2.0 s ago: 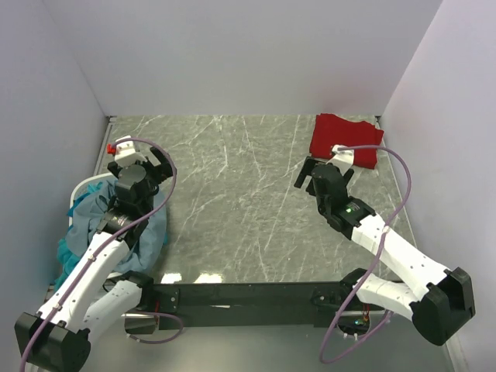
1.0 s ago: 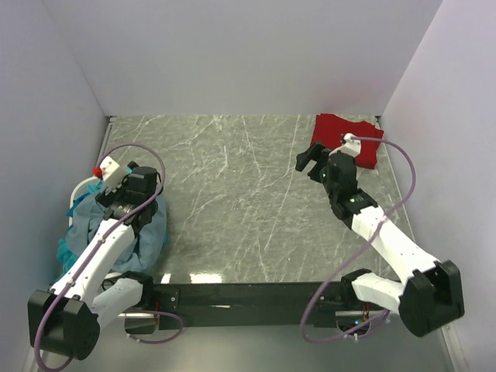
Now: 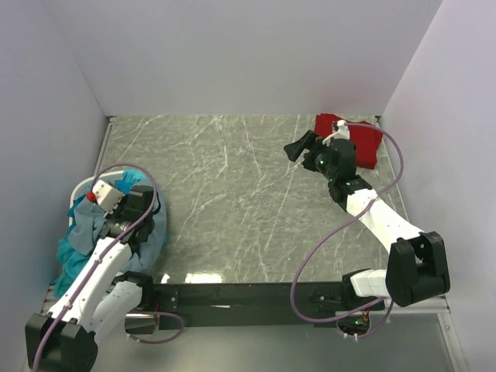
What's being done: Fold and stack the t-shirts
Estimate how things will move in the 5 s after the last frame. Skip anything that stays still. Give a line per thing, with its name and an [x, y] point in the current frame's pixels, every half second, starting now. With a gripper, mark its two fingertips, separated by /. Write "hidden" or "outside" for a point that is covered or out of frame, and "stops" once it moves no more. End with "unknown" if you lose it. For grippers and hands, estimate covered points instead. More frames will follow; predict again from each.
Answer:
grey-blue t-shirt: [122, 226] [145, 197] [171, 162] [202, 163] [193, 195] [193, 196] [203, 193] [230, 188] [250, 185] stops
robot's left gripper: [129, 208]/[129, 208] [145, 155]/[145, 155] [204, 74]/[204, 74] [229, 84]/[234, 84] [206, 157]/[229, 156] [193, 195]/[217, 193] [205, 197]/[205, 197] [235, 150]/[236, 150] [238, 165]/[263, 171] [199, 205]/[222, 203] [198, 219]/[212, 216]
robot's right gripper: [286, 147]/[304, 154] [287, 146]/[307, 152] [302, 137]/[323, 144] [307, 139]/[328, 147] [278, 154]/[299, 158] [260, 152]/[281, 154] [263, 151]/[284, 153] [276, 145]/[299, 147] [286, 153]/[311, 156] [277, 167]/[299, 169] [270, 170]/[291, 170]

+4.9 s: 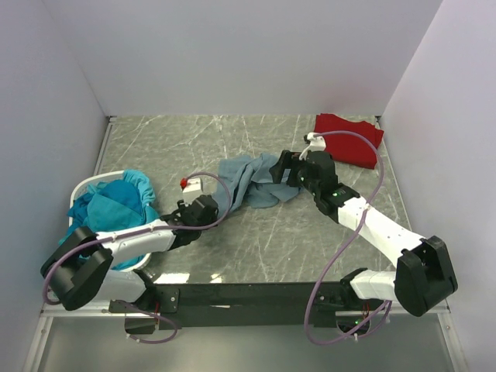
grey-blue t-shirt: [250, 185] [250, 185] [250, 185] [250, 185] [251, 185] [251, 185] [251, 185] [253, 184] [256, 175] [271, 164] [277, 196]
robot's left gripper: [198, 218]/[213, 215] [198, 220]/[208, 218] [206, 216]/[206, 216] [206, 216]/[206, 216] [206, 216]/[206, 216] [206, 216]/[206, 216] [206, 216]/[206, 216] [206, 214]/[206, 214] [189, 159]/[189, 159] [150, 111]/[150, 111] [114, 114]/[114, 114]
robot's right gripper: [270, 169]/[292, 170] [267, 173]/[288, 173] [255, 182]/[276, 178] [249, 183]/[270, 178] [262, 176]/[278, 173] [272, 173]/[290, 172] [271, 178]/[285, 177] [280, 177]/[280, 177] [324, 148]/[324, 148] [377, 119]/[377, 119] [450, 128]/[450, 128]

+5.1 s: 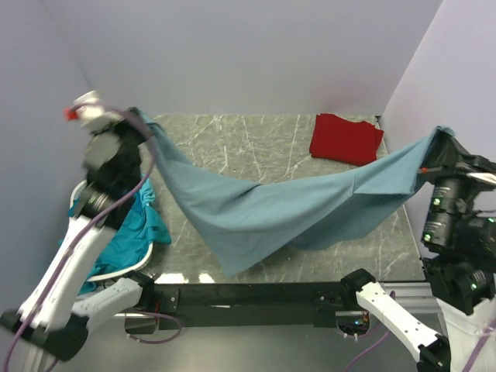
grey-blue t-shirt: [279, 205] [284, 189] [281, 194] stops
robot's left gripper: [135, 109]/[135, 109] [174, 122]/[196, 115] [227, 172]/[240, 172] [239, 204]/[251, 205] [239, 211]/[252, 212] [245, 215]/[251, 215] [248, 215]/[248, 215] [243, 212]/[243, 212] [238, 221]/[239, 221] [235, 224]/[244, 224] [237, 221]/[245, 221]
robot's right gripper: [439, 126]/[439, 126] [372, 144]/[372, 144] [352, 156]/[352, 156] [347, 157]/[347, 157] [345, 157]/[345, 157] [344, 157]/[344, 157] [343, 158]/[343, 158] stops

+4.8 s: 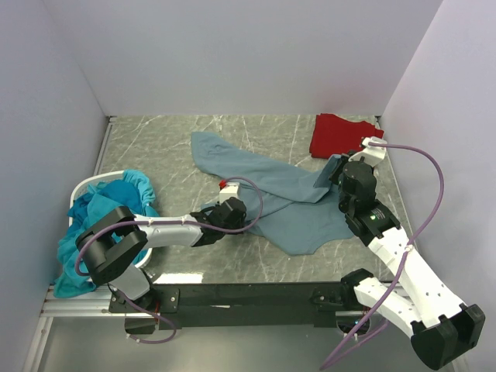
grey-blue t-shirt: [278, 196] [278, 196] [277, 196] [285, 188] [294, 166] [277, 170] [268, 148] [298, 105] [303, 166] [264, 175] [257, 195]
robot's left gripper: [236, 222]/[245, 223] [241, 220]/[242, 220] [227, 196]/[227, 196] [196, 126]/[196, 126] [133, 105]/[133, 105] [165, 84]/[165, 84] [172, 94]/[172, 94] [125, 99]/[125, 99] [85, 114]/[85, 114] [170, 91]/[170, 91] [171, 128]/[193, 119]
robot's right gripper: [341, 160]/[341, 160] [341, 160]/[341, 160] [338, 159]/[338, 159] [349, 113]/[349, 113] [422, 106]/[422, 106] [398, 61]/[398, 61] [362, 57]/[362, 57] [435, 47]/[435, 47] outside [366, 11]/[366, 11] [294, 100]/[316, 100]

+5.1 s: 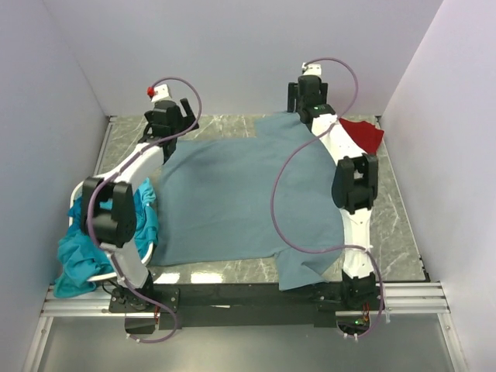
grey-blue t-shirt: [257, 200] [257, 200] [257, 200] [257, 200] [258, 198] [258, 198] [258, 197] [260, 194] [262, 191] [264, 188] [268, 186]
robot's left gripper: [171, 126]/[193, 118] [176, 157]/[199, 149] [182, 172]/[204, 166] [186, 169]/[208, 164] [189, 164]/[210, 158] [187, 166]/[210, 160] [185, 190]/[208, 184] [191, 181]/[212, 175] [200, 169]/[221, 164] [204, 164]/[225, 159] [208, 159]/[229, 154]
robot's right gripper: [295, 102]/[317, 102] [291, 141]/[311, 145] [287, 163]/[306, 168] [295, 165]/[311, 172] [300, 160]/[315, 167] [295, 170]/[311, 175] [292, 190]/[308, 195] [294, 182]/[309, 188] [294, 174]/[308, 179] [295, 170]/[308, 175] [306, 167]/[319, 173]

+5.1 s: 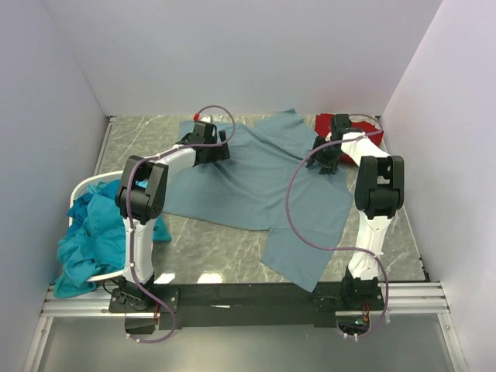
robot's left gripper: [208, 159]/[229, 154] [204, 163]/[226, 158] [200, 177]/[222, 173] [204, 169]/[225, 165] [211, 160]/[233, 157] [196, 163]/[219, 159] [170, 187]/[189, 179] [165, 189]/[177, 182] [168, 193]/[176, 187] [172, 191]/[173, 190] [174, 190]/[174, 190]
robot's right gripper: [307, 166]/[320, 172] [296, 167]/[310, 171] [287, 190]/[301, 192] [293, 184]/[306, 187] [300, 177]/[313, 181] [302, 167]/[315, 171] [302, 160]/[315, 163] [302, 161]/[315, 164] [302, 161]/[315, 164] [302, 161]/[315, 164] [287, 176]/[300, 177]

